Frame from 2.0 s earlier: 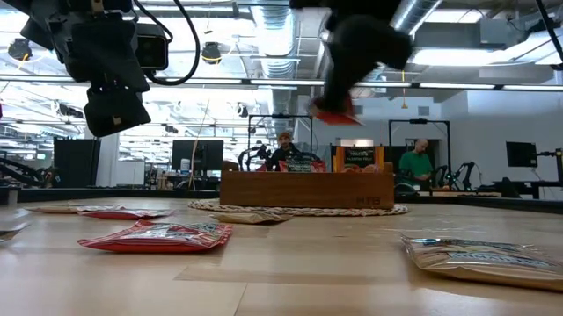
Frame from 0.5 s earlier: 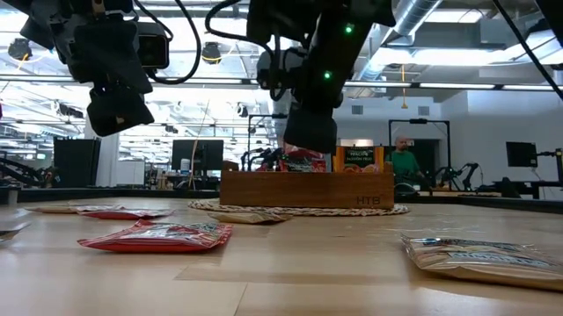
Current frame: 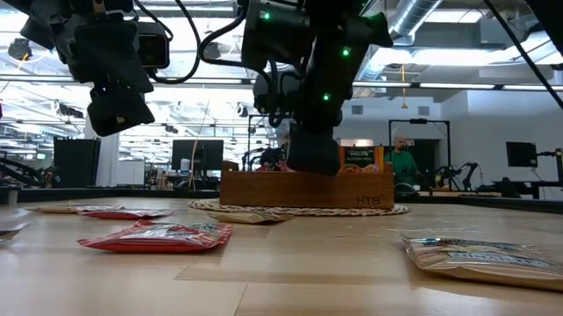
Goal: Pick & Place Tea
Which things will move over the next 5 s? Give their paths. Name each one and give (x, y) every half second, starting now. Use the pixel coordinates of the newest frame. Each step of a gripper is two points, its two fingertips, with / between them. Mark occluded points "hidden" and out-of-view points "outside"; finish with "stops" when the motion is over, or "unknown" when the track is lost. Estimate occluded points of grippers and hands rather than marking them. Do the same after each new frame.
robot's left gripper: (154, 117)/(150, 89) (154, 117)/(150, 89) (154, 117)/(150, 89) (155, 117)/(151, 90) (155, 117)/(151, 90) (155, 117)/(151, 90) (136, 110)/(128, 77) (143, 105)/(139, 72) (173, 91)/(175, 74) (142, 170)/(144, 166) (160, 176)/(156, 173)
robot's right gripper: (300, 153)/(300, 153) (301, 158)/(301, 158) (303, 167)/(304, 161) (303, 165)/(303, 152) (304, 146)/(303, 133) (323, 75)/(323, 71) (343, 58)/(338, 63) (384, 14)/(384, 14) outside (418, 3)/(418, 3) outside

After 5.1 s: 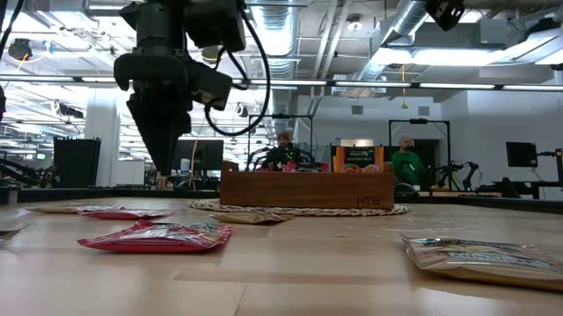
red tea packet: (127, 213) (127, 213) (127, 213) (132, 212) (137, 210) (151, 207) (182, 135) (247, 36) (257, 37) (261, 46) (261, 49)
robot's left gripper: (167, 176)/(163, 171) (157, 188)/(149, 184) (159, 190)/(148, 182) (154, 216)/(139, 214) (148, 224)/(137, 224) (163, 204)/(162, 204) (188, 131)/(188, 131) (247, 36)/(247, 36) (255, 32)/(255, 32) (259, 40)/(259, 40) (257, 45)/(257, 45)
robot's right gripper: outside outside outside outside outside outside (378, 11)/(378, 11) outside/(315, 16) outside/(300, 16) (276, 20)/(277, 38) (272, 27)/(274, 45)

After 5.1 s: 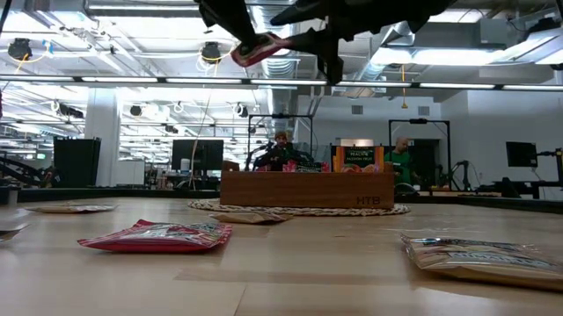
red tea packet: (260, 49) (268, 44) (271, 42) (276, 56) (290, 91) (301, 111) (307, 92) (306, 119) (305, 146) (305, 158) (307, 166)
robot's left gripper: (257, 45)/(257, 45) (266, 39)/(266, 39) (267, 38)/(267, 38) (268, 39)/(268, 38) (243, 55)/(244, 50) (181, 110)/(181, 110) (165, 121)/(166, 123) (169, 85)/(172, 80) (173, 82)/(175, 76) stops
robot's right gripper: (272, 26)/(274, 44) (272, 27)/(274, 44) (273, 33)/(273, 34) (275, 36)/(275, 36) (286, 70)/(286, 70) (296, 92)/(296, 92) (314, 77)/(314, 77) (309, 118)/(309, 118) (312, 130)/(312, 130) (309, 136)/(309, 136) (311, 143)/(311, 143)

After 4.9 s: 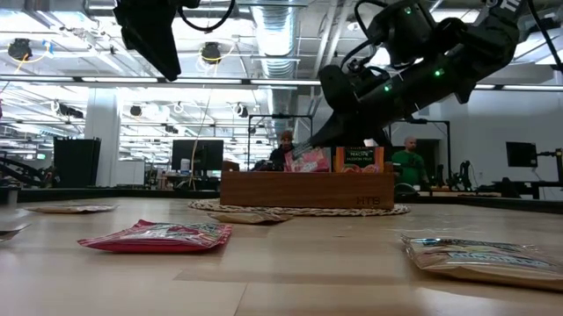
robot's left gripper: (176, 80)/(179, 75) (178, 79)/(180, 74) (178, 79)/(180, 74) (176, 79)/(178, 72) (177, 79)/(179, 72) (177, 79)/(179, 72) (178, 78)/(180, 71) (186, 75)/(188, 67) stops
robot's right gripper: (311, 143)/(311, 143) (308, 140)/(314, 145) (300, 139)/(306, 144) (301, 146)/(301, 147) (302, 136)/(302, 136) (300, 137)/(301, 137) (317, 116)/(316, 117) (318, 118)/(311, 120) (314, 140)/(309, 142) (310, 141)/(305, 144) (309, 142)/(306, 144)

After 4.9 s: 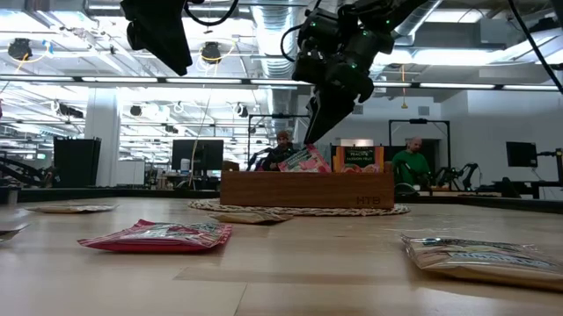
robot's right gripper: (309, 141)/(305, 143) (309, 145)/(305, 148) (307, 144)/(305, 146) (309, 146)/(308, 147) (310, 147)/(310, 147) (304, 145)/(304, 145) (304, 145)/(304, 145) (310, 147)/(310, 147) (314, 140)/(314, 140) (320, 148)/(320, 148) (320, 147)/(320, 147)

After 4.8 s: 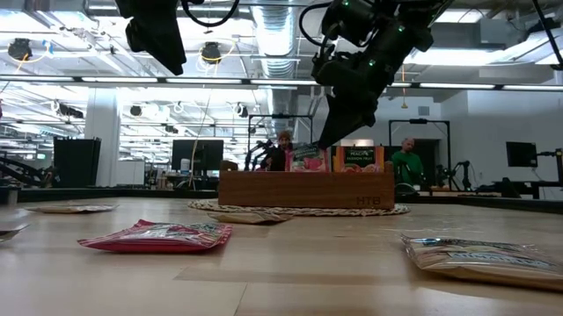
red tea packet: (307, 165) (311, 167) (310, 164) (307, 177) stops
robot's left gripper: (183, 73)/(184, 63) (183, 73)/(184, 63) (183, 73)/(184, 63) (189, 70)/(191, 59) (165, 56)/(165, 37) (176, 51)/(184, 23) (177, 110)/(184, 84) (194, 164)/(195, 149) (187, 195)/(184, 179) (177, 199)/(173, 180) (189, 204)/(186, 190)
robot's right gripper: (320, 147)/(320, 147) (328, 152)/(328, 152) (328, 149)/(328, 149) (332, 136)/(335, 140) (374, 45)/(358, 63) (445, 49)/(433, 56) outside outside outside (477, 14)/(468, 25) (477, 20)/(469, 31)

